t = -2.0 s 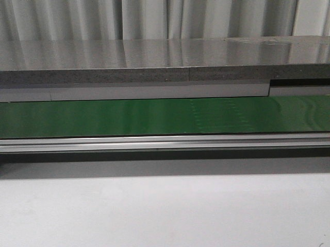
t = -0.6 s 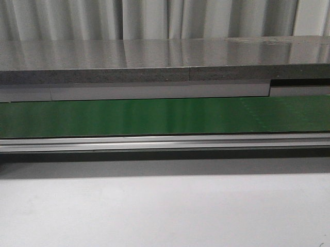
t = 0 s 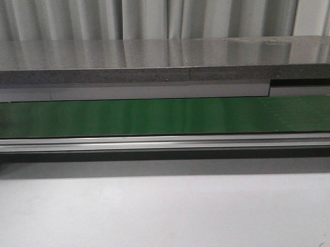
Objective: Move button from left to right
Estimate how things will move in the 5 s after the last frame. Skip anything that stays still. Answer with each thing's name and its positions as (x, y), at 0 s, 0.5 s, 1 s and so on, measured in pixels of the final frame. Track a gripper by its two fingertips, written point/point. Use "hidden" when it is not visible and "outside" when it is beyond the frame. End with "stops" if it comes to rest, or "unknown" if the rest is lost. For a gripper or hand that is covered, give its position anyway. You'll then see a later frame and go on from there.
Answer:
yellow push button with black body: hidden hidden (4, 109) (16, 112) (34, 112) (56, 112) (77, 112) (99, 111) (121, 110) (144, 110) (166, 110)

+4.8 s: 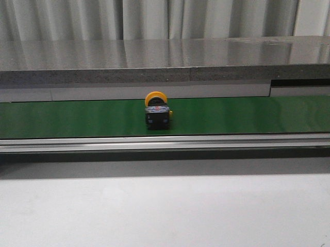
yellow push button with black body: (158, 110) (178, 110) (201, 109) (222, 108) (245, 108) (268, 107) (291, 107) (300, 106) (302, 76) hidden hidden
robot's right gripper: outside outside outside outside outside (316, 51)/outside (289, 91)/(329, 93) (292, 121)/(313, 122) (292, 89)/(313, 90) outside outside

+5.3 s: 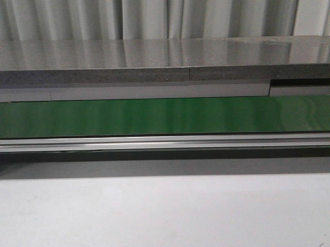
robot's right gripper: outside outside outside outside outside (324, 24)/outside outside outside outside outside outside

